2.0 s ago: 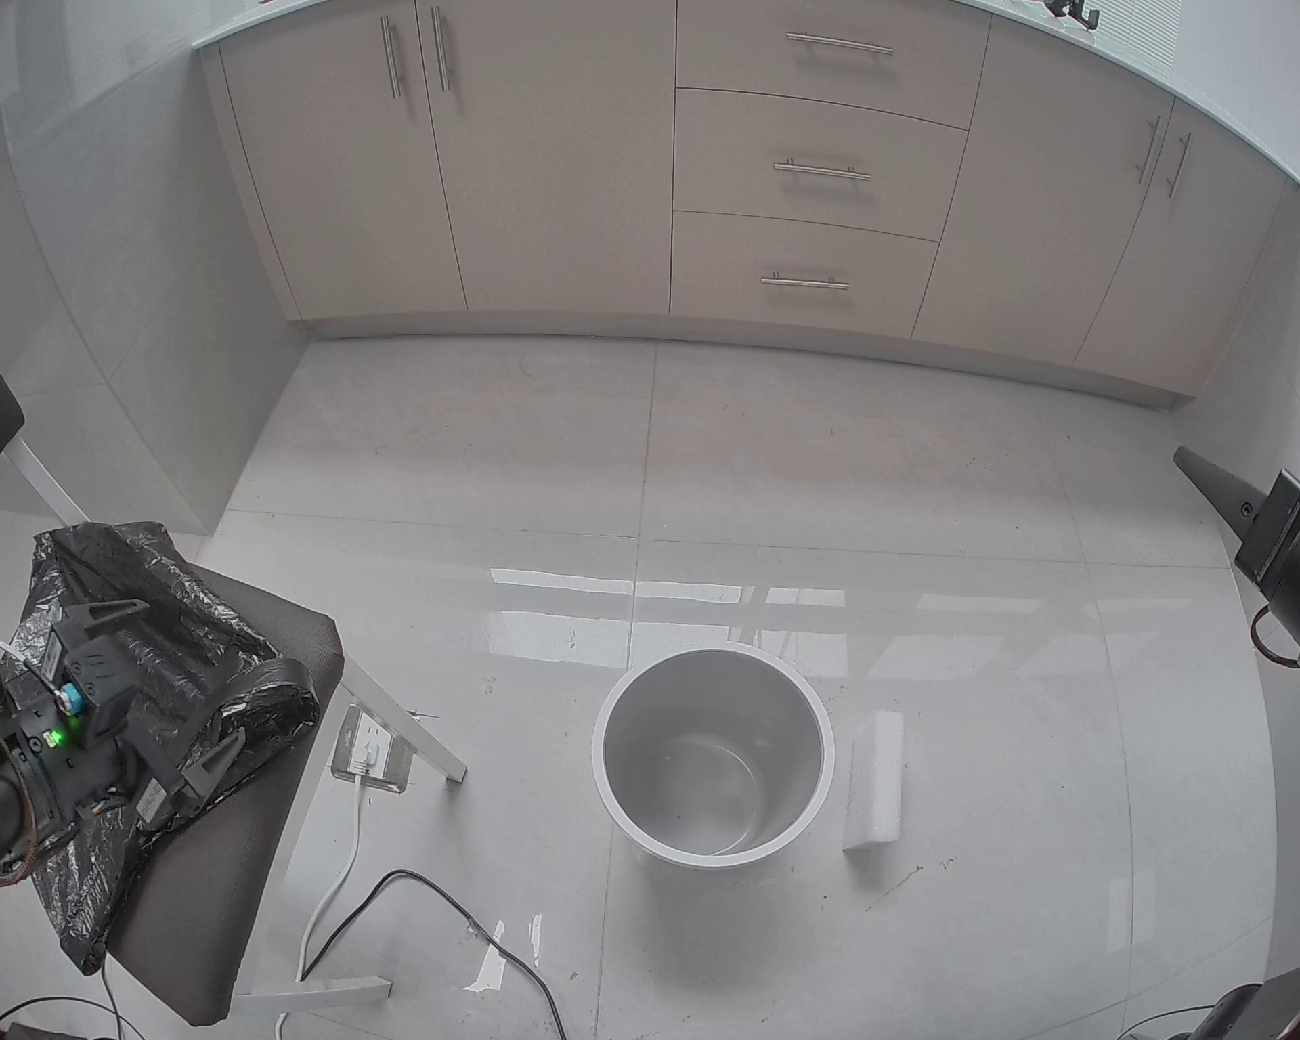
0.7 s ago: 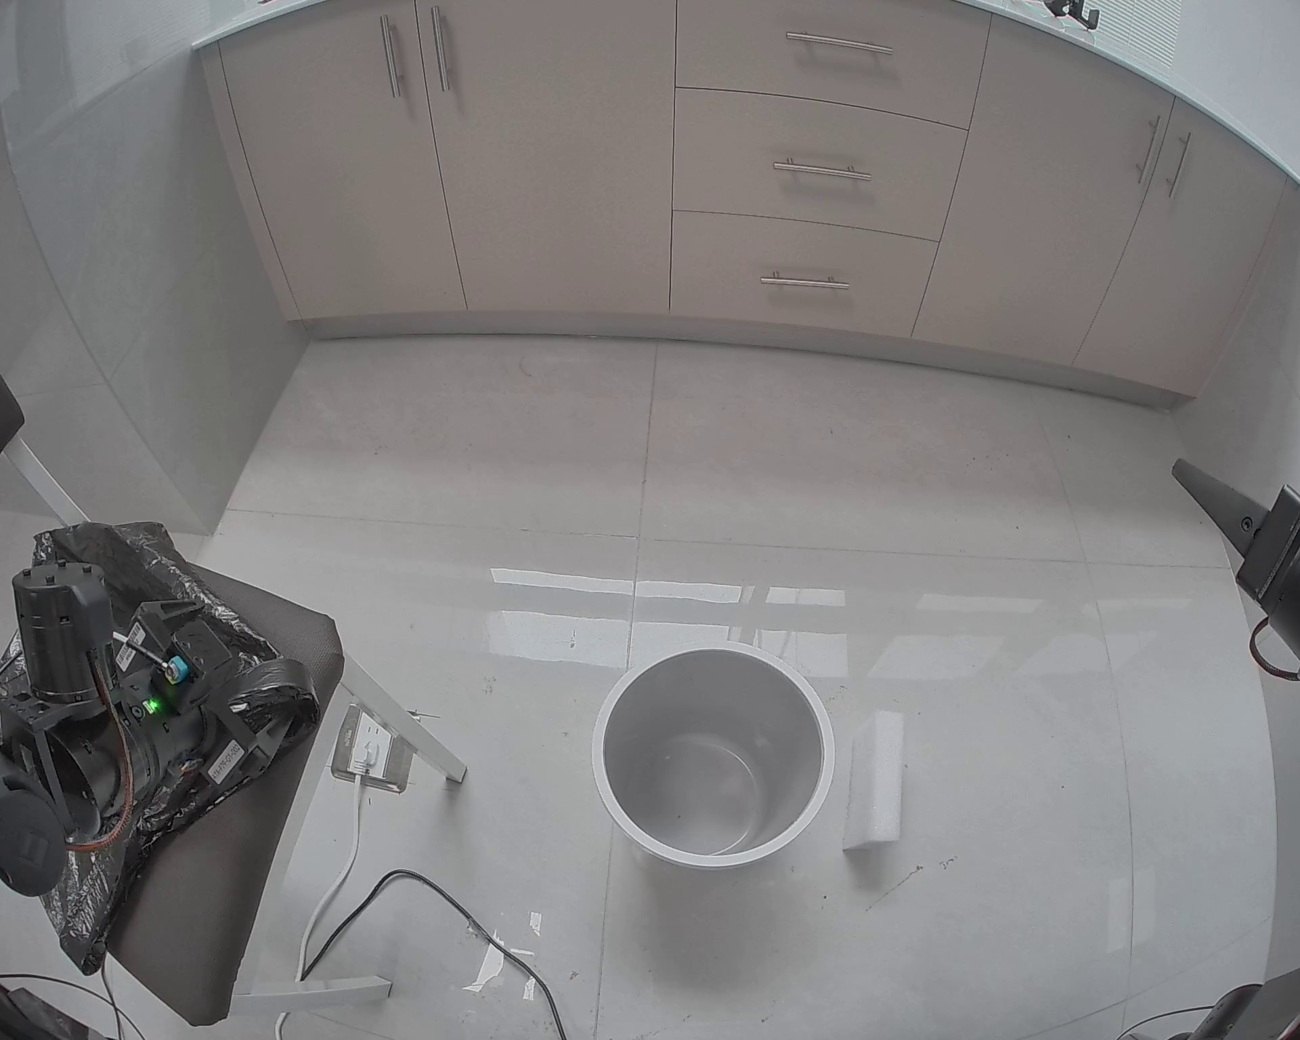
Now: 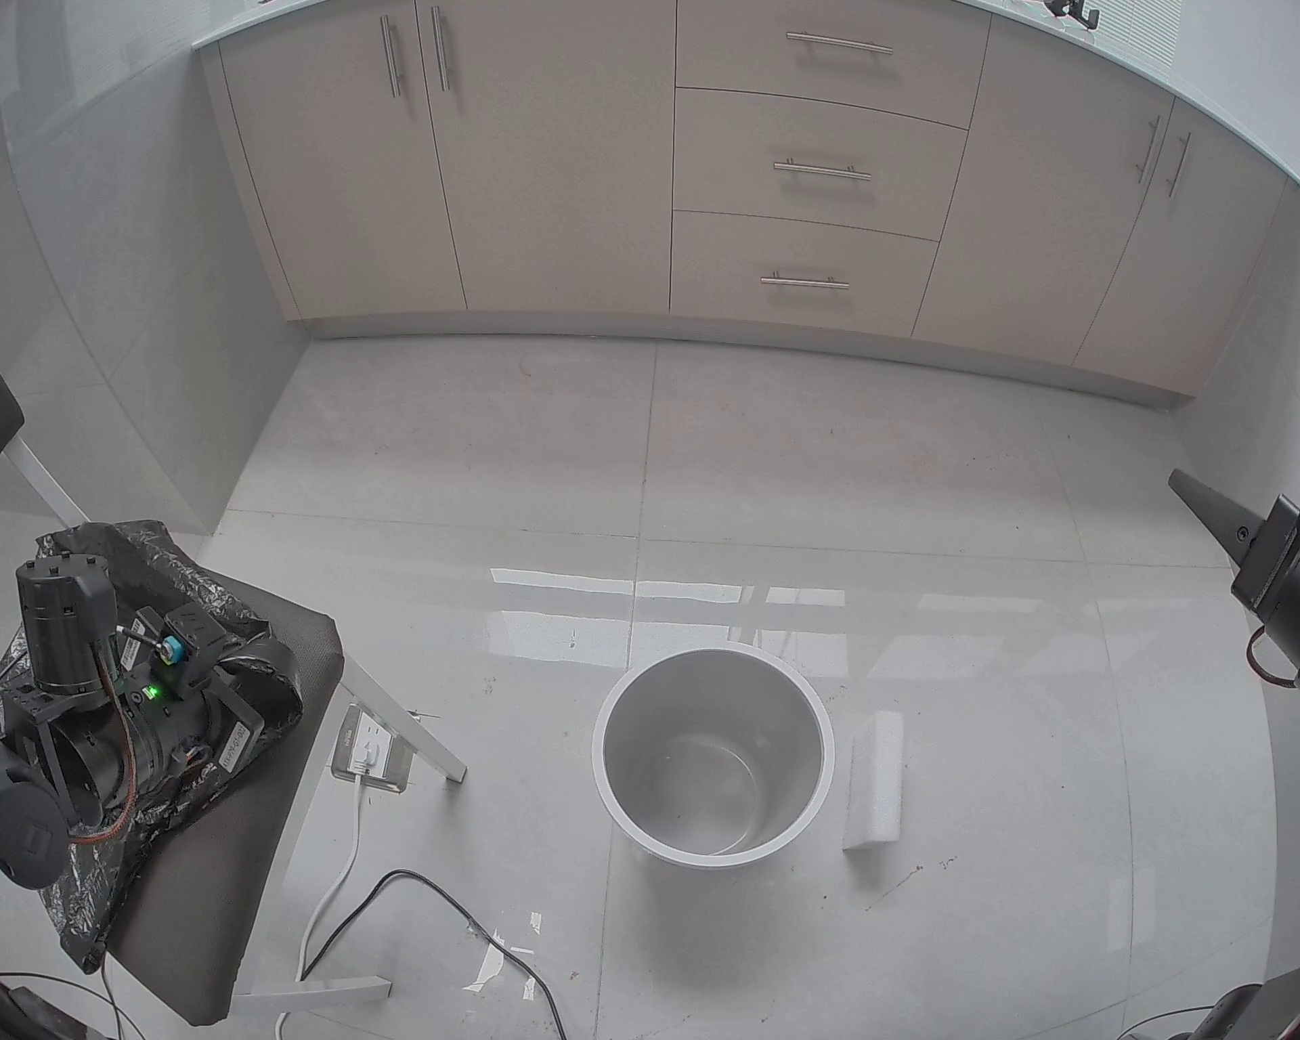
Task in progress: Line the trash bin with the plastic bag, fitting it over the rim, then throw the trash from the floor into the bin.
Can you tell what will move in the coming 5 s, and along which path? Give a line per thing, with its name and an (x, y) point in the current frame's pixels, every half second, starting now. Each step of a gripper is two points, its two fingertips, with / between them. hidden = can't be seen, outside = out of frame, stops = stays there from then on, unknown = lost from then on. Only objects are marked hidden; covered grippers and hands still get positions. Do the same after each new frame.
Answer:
black plastic bag: (148, 709) (189, 691) (309, 573) (378, 443) (320, 414) (344, 403) (356, 405) (354, 400) (339, 409) (334, 428) (360, 457)
robot's left gripper: (247, 656)/(250, 660) (290, 546)/(294, 545) (308, 308)/(310, 301) (312, 120)/(312, 110) (308, 103)/(308, 92) (336, 85)/(336, 74) (357, 99)/(356, 88) (344, 108)/(343, 96) (340, 112)/(339, 101) (339, 113)/(338, 101) (341, 135)/(340, 123)
robot's right gripper: (1178, 477)/(1180, 479) (1179, 475)/(1180, 477) (1160, 402)/(1162, 403) (937, 416)/(954, 418) (698, 656)/(847, 590) (517, 834)/(688, 716) (372, 760)/(540, 671) (417, 705)/(566, 638) (419, 733)/(560, 669) (460, 746)/(533, 711) (531, 757)/(537, 754)

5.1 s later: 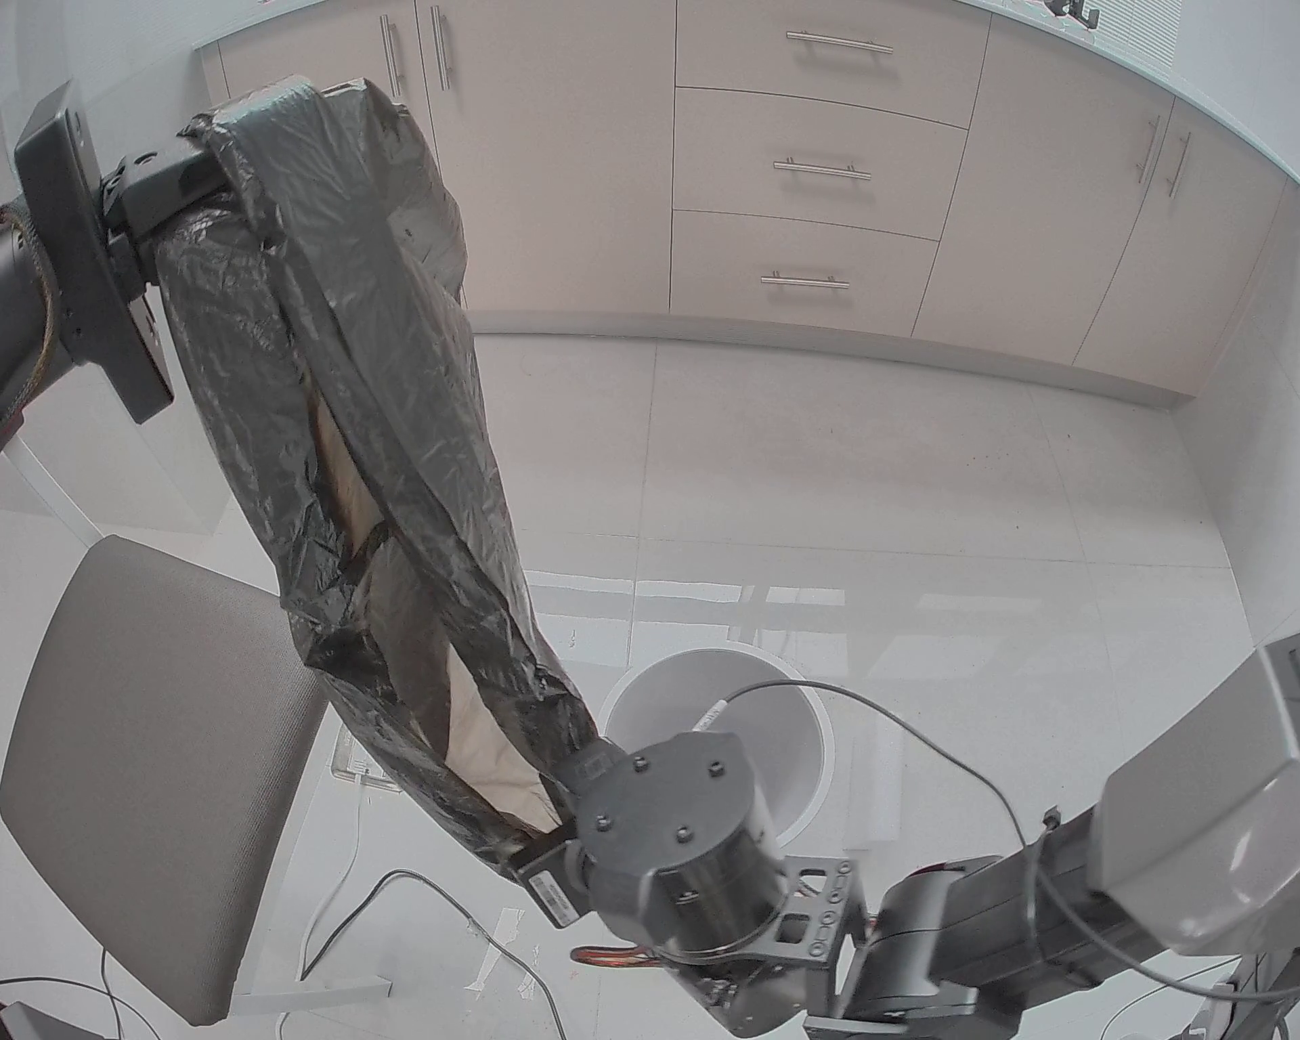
black plastic bag: (366, 463) (518, 593) (687, 687) (752, 739) (732, 716) (713, 694) (703, 684) (701, 682) (706, 685) (711, 687) (711, 700)
robot's left gripper: (341, 142)/(339, 131) (396, 216)/(395, 205) (591, 440)/(592, 433) (685, 548)/(687, 542) (684, 549)/(686, 544) (681, 570)/(683, 566) (653, 559)/(655, 555) (657, 582)/(658, 578) (664, 583)/(665, 579) (668, 610)/(669, 606) (669, 628)/(671, 625)
robot's right gripper: (553, 767)/(559, 763) (736, 887)/(740, 882) (853, 894)/(857, 889) (862, 917)/(865, 912) (820, 860)/(823, 855) (776, 819)/(780, 816) (749, 781)/(752, 778) (741, 772)/(744, 769) (736, 768)/(739, 766) (744, 758)/(747, 756) (744, 773)/(747, 771)

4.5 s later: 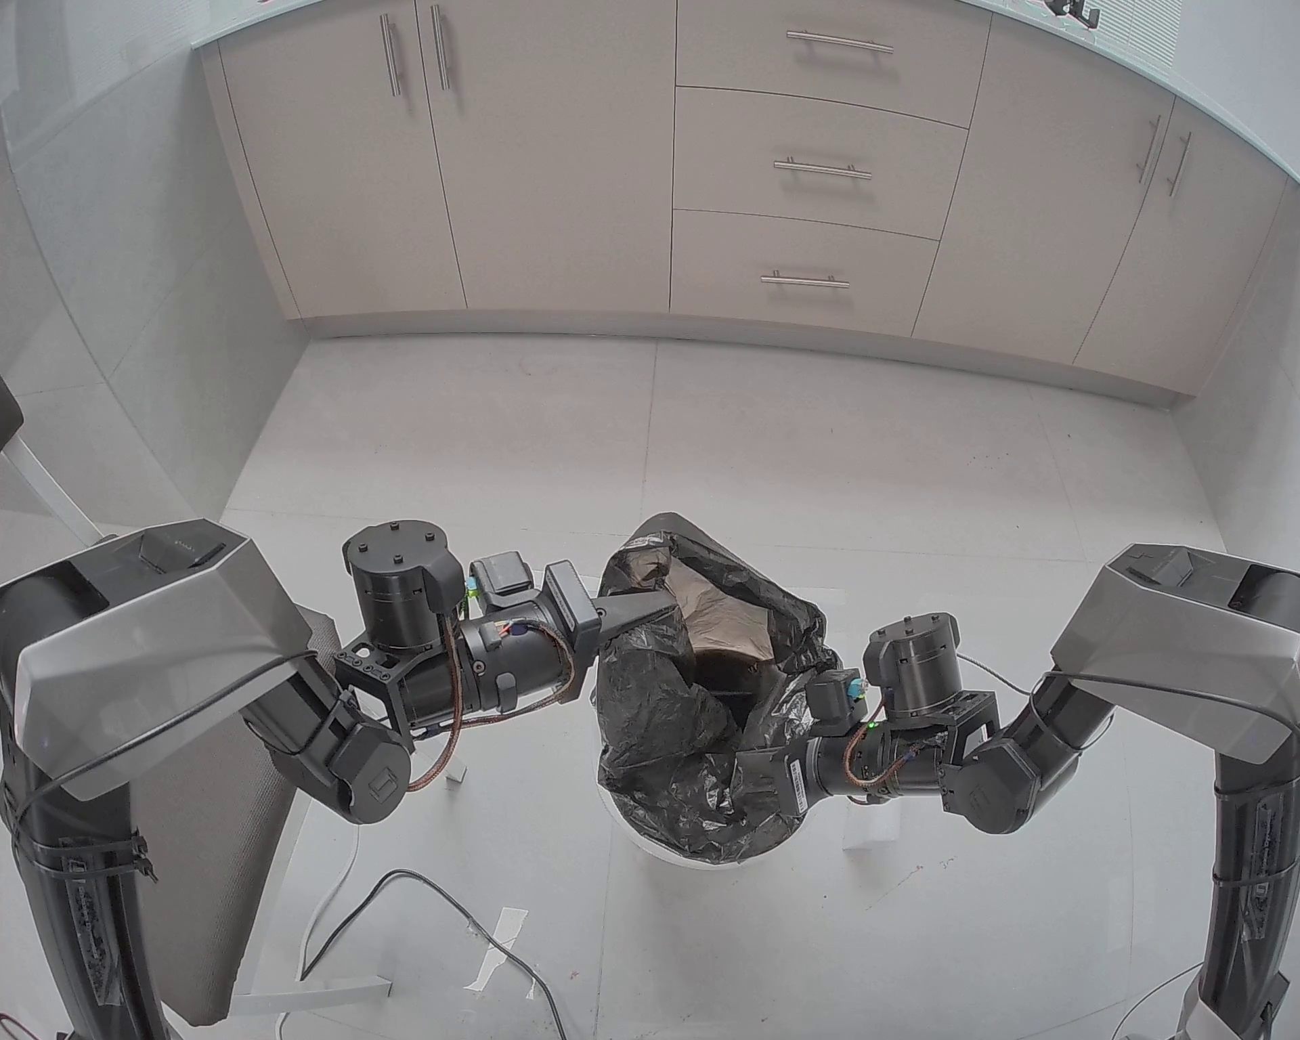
black plastic bag: (711, 687) (711, 700) (711, 714) (713, 731) (721, 745) (725, 756) (729, 758) (727, 761) stops
robot's left gripper: (668, 610)/(669, 606) (669, 628)/(671, 625) (670, 648)/(671, 646) (671, 674)/(672, 671) (679, 690)/(680, 687) (678, 709)/(679, 706) (676, 718)/(678, 716) (676, 728)/(678, 726) stops
robot's right gripper: (744, 758)/(747, 756) (744, 773)/(747, 771) (746, 772)/(750, 770) (754, 793)/(757, 792) (759, 803)/(762, 800) (766, 811)/(769, 808) (785, 809)/(788, 807) (778, 823)/(804, 806) (768, 819)/(837, 773) (790, 789)/(865, 745) (816, 754)/(894, 719)

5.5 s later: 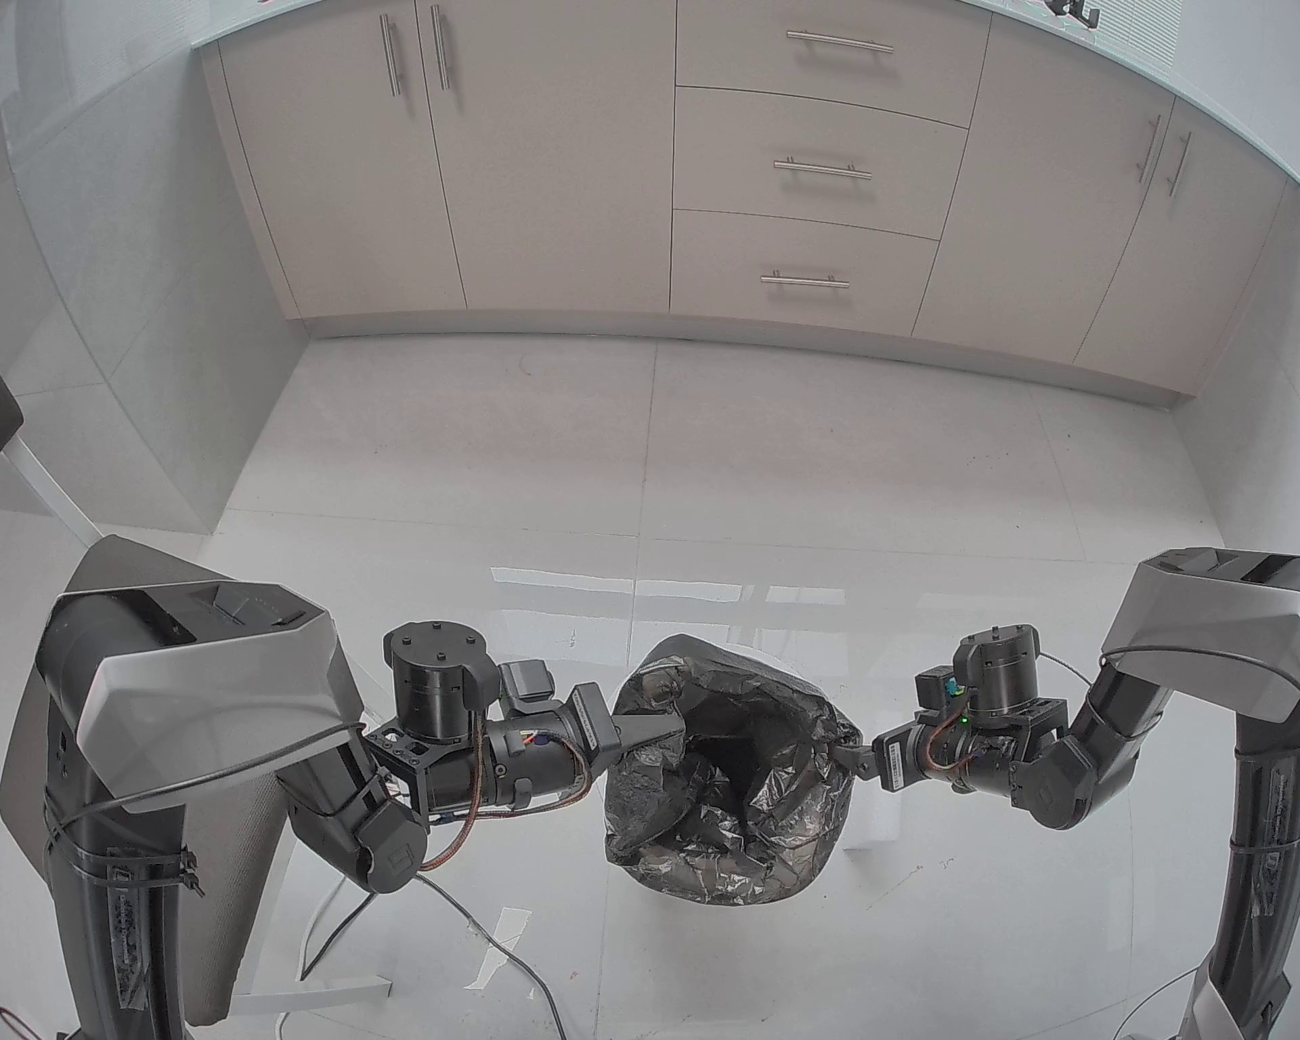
black plastic bag: (729, 770) (729, 768) (728, 765) (725, 760) (725, 759) (724, 755) (722, 741) (723, 732) (721, 730) stops
robot's left gripper: (675, 731)/(678, 729) (675, 731)/(677, 729) (675, 732)/(677, 729) (679, 707)/(682, 706) (666, 691)/(670, 690) (664, 700)/(668, 699) (654, 667)/(659, 667) (650, 636)/(654, 635) (614, 647)/(687, 644) (567, 627)/(660, 638) (551, 625)/(641, 640)
robot's right gripper: (843, 748)/(920, 717) (862, 744)/(938, 714) (852, 737)/(930, 705) (805, 729)/(887, 689) (784, 711)/(867, 672) (766, 662)/(850, 630) (770, 646)/(853, 617) (776, 639)/(857, 614) (778, 639)/(859, 614) (775, 631)/(856, 607) (775, 623)/(854, 604)

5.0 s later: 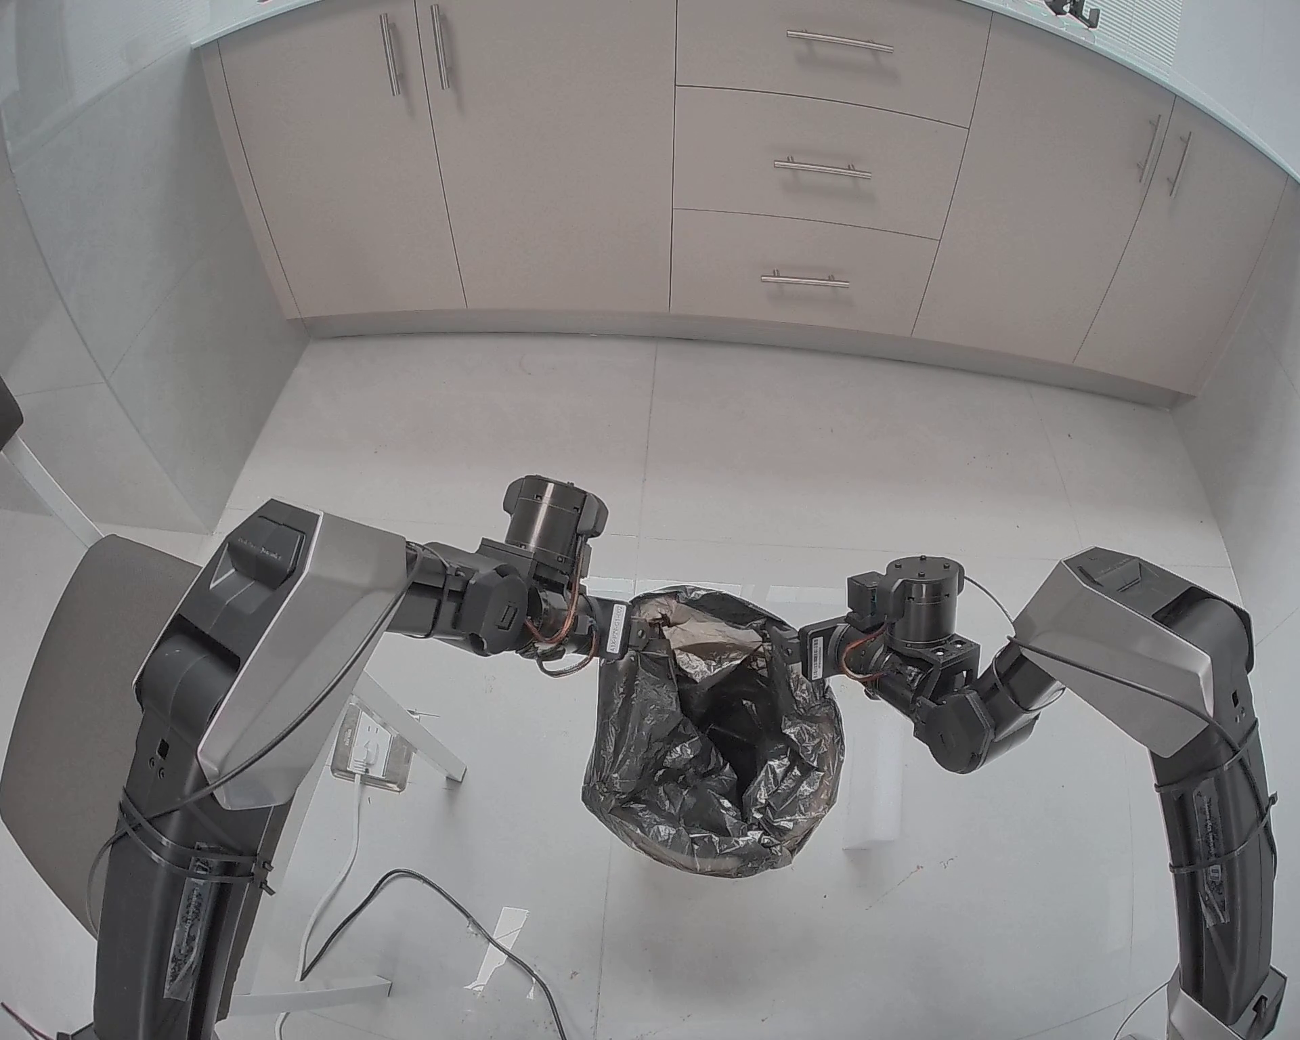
robot's left gripper: (551, 625)/(641, 640) (546, 648)/(632, 664) (535, 658)/(620, 673) (532, 664)/(616, 679) (516, 640)/(606, 648) (541, 690)/(635, 705) (550, 724)/(639, 751) (543, 736)/(629, 764) (544, 735)/(629, 764) (558, 717)/(648, 747) (559, 646)/(650, 670)
robot's right gripper: (775, 623)/(854, 604) (786, 626)/(863, 608) (790, 630)/(866, 613) (803, 628)/(878, 613) (812, 625)/(890, 611) (784, 673)/(863, 650) (777, 695)/(855, 672) (790, 699)/(865, 679) (797, 700)/(871, 681) (787, 682)/(863, 663) (786, 676)/(863, 657)

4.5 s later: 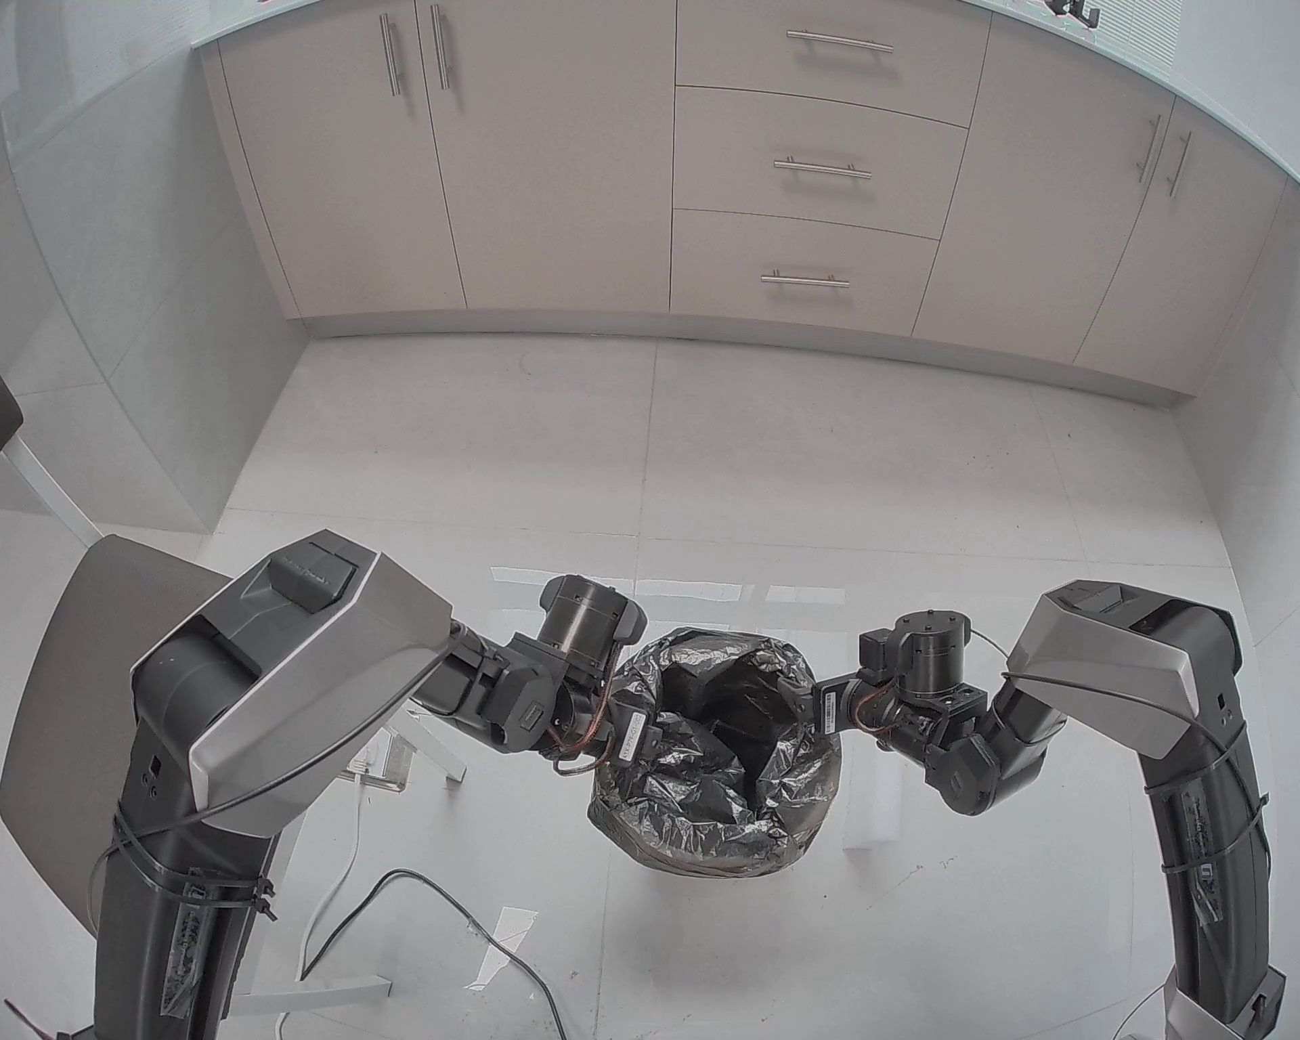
robot's left gripper: (558, 717)/(648, 747) (559, 646)/(650, 670) (557, 666)/(643, 693) (558, 689)/(641, 719) (552, 691)/(638, 720) (592, 720)/(686, 757) (575, 723)/(671, 759) (571, 727)/(666, 763) (571, 734)/(665, 770) (576, 706)/(673, 740) (559, 613)/(674, 646)
robot's right gripper: (787, 682)/(863, 663) (786, 676)/(863, 657) (785, 674)/(862, 655) (786, 676)/(862, 656) (785, 679)/(861, 659) (781, 702)/(857, 678) (766, 756)/(841, 718) (773, 783)/(845, 739) (784, 789)/(856, 749) (767, 735)/(843, 706) (762, 702)/(843, 677)

